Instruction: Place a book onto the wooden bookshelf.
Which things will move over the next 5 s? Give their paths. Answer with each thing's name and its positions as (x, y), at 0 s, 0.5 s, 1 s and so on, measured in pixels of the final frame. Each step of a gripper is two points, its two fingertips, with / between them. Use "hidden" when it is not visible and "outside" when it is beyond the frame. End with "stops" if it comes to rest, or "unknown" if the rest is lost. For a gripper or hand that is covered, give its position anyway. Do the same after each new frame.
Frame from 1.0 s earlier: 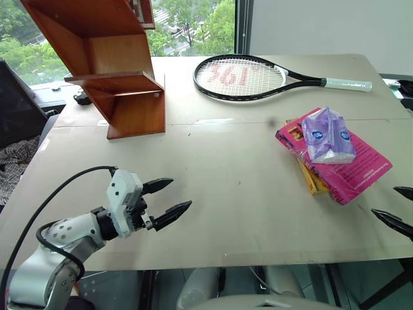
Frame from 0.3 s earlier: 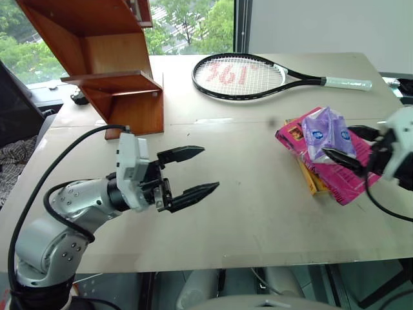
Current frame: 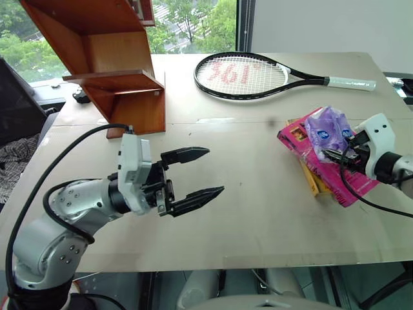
purple tissue pack: (330, 135) (347, 130) (412, 180) (410, 179) (412, 181) hidden hidden hidden (410, 180) stops
pink book: (336, 156) (336, 156) (330, 152) (328, 152) (330, 152) (321, 156) (303, 161) (286, 167) (289, 167) (289, 170) (285, 172)
yellow book: (330, 152) (330, 152) (324, 149) (322, 149) (324, 149) (316, 152) (300, 157) (284, 161) (286, 162) (288, 163) (291, 163)
left gripper: (210, 150)/(225, 187) (219, 149)/(234, 185) (230, 147)/(239, 184) (225, 151)/(236, 186) (219, 155)/(234, 190) (210, 161)/(227, 194) (199, 165)/(216, 198) (187, 169)/(205, 201) (185, 174)/(200, 207) (187, 185)/(198, 222) (190, 187)/(201, 223)
right gripper: (341, 139)/(322, 151) (357, 134)/(354, 137) outside (389, 135)/(385, 135) (370, 127)/(367, 129) (351, 131)/(348, 133) (333, 136)/(330, 139) (314, 141)/(312, 144) (337, 151)/(334, 154) (324, 157)/(322, 160) (315, 161)/(314, 164)

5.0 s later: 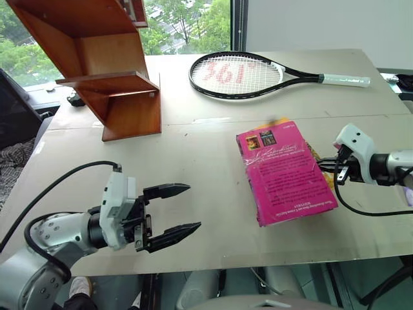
purple tissue pack: (412, 182) (412, 182) (412, 182) (412, 182) (412, 182) (412, 182) (412, 182) (411, 180) (409, 177) (403, 172) (408, 176)
pink book: (285, 172) (288, 172) (288, 172) (288, 173) (286, 172) (259, 144) (201, 29) (176, 31) (135, 54) (117, 66) (119, 62)
yellow book: (291, 163) (293, 164) (293, 164) (293, 164) (295, 164) (293, 163) (293, 163) (290, 162) (286, 161) (280, 159) (285, 160)
left gripper: (190, 187)/(201, 223) (209, 177)/(212, 202) (230, 170)/(225, 181) (262, 165)/(254, 180) (267, 162)/(258, 177) (237, 143)/(232, 152) (180, 45)/(174, 54) (160, 43)/(156, 54) (134, 51)/(132, 63) (123, 55)/(121, 70) (130, 40)/(134, 70)
right gripper: (315, 161)/(314, 164) (341, 162)/(336, 178) (372, 163)/(362, 194) (369, 159)/(357, 196) (348, 150)/(340, 191) (345, 135)/(334, 174) (350, 70)/(321, 101) (340, 74)/(315, 109) (334, 77)/(313, 117) (335, 79)/(316, 122) (344, 73)/(325, 117)

